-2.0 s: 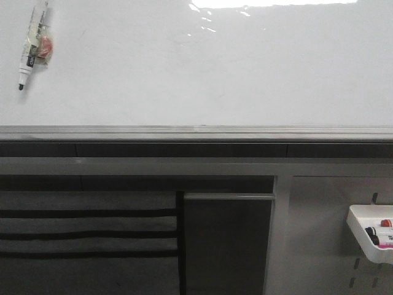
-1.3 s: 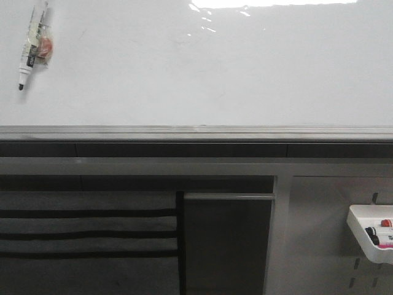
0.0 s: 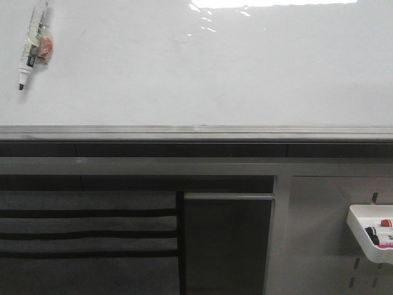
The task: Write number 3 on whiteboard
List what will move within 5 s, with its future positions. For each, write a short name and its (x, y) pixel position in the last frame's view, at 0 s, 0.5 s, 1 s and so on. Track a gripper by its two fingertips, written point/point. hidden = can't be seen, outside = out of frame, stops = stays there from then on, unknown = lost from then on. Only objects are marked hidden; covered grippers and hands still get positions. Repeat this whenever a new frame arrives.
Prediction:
black-tipped marker with taped red magnet: (36, 43) (36, 43) (36, 43) (36, 43) (36, 43) (36, 43) (36, 43) (36, 43) (36, 43) (34, 45) (56, 49)
left gripper: outside outside outside outside outside outside (30, 68)/(20, 35) (44, 68)/(38, 42) (49, 71)/(52, 51) (35, 76)/(42, 54) (43, 85)/(50, 63)

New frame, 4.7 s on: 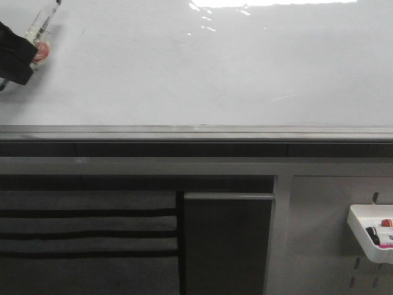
black-tipped marker with taped red magnet: (33, 46) (71, 52) (108, 57) (131, 61) (131, 61) (156, 25) (244, 0) (275, 1) (247, 12) (244, 24) (235, 45)
left gripper: (29, 77)/(35, 54) (52, 91)/(61, 68) (76, 104)/(86, 82) (90, 112)/(102, 91) (90, 113)/(102, 91) (71, 54)/(81, 37) outside outside outside outside outside
right gripper: outside outside outside (160, 38)/(180, 36) (163, 43)/(181, 36) outside outside outside (242, 11)/(257, 15) (251, 15)/(267, 19) (241, 36)/(257, 39)

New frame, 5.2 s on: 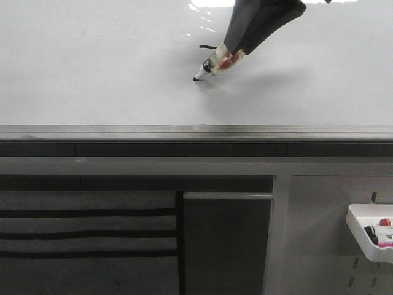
black-tipped marker with taped red magnet: (225, 57) (220, 101) (229, 39) (216, 26) (207, 19) (206, 21) (206, 21) (177, 26) (130, 33) (83, 40) (74, 41)
left gripper: outside outside outside outside (94, 33)/(93, 9) (177, 57)/(175, 29) (177, 58)/(179, 37) (156, 61)/(158, 42) (124, 64)/(122, 49) (91, 68)/(87, 55) outside
right gripper: (230, 48)/(246, 50) (226, 93)/(242, 94) (241, 29)/(261, 31) (240, 17)/(257, 16) (237, 11)/(252, 8) (235, 13)/(250, 9) (239, 16)/(251, 5) outside outside outside outside

